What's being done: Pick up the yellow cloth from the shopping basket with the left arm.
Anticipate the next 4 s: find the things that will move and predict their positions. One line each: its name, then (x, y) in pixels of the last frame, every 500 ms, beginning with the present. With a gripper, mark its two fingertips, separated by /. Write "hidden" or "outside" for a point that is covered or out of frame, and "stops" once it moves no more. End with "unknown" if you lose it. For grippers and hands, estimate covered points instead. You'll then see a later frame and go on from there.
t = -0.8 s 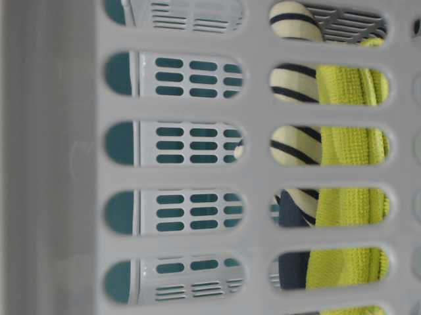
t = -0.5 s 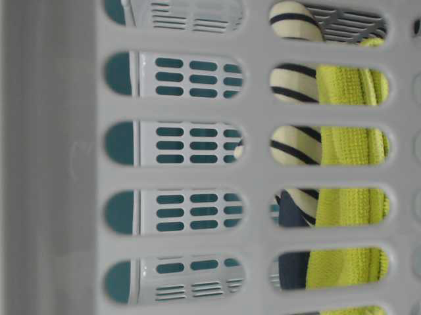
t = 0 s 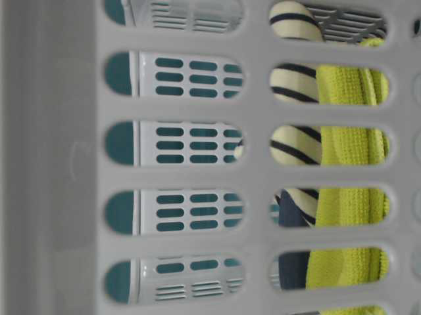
yellow cloth: (349, 182) (349, 182) (350, 183) (352, 184) (329, 177) hidden hidden hidden hidden
black robot gripper: outside (121, 211)/(86, 148) (252, 204)/(224, 163) (384, 197)/(364, 178) (331, 189)/(323, 171) outside outside outside outside

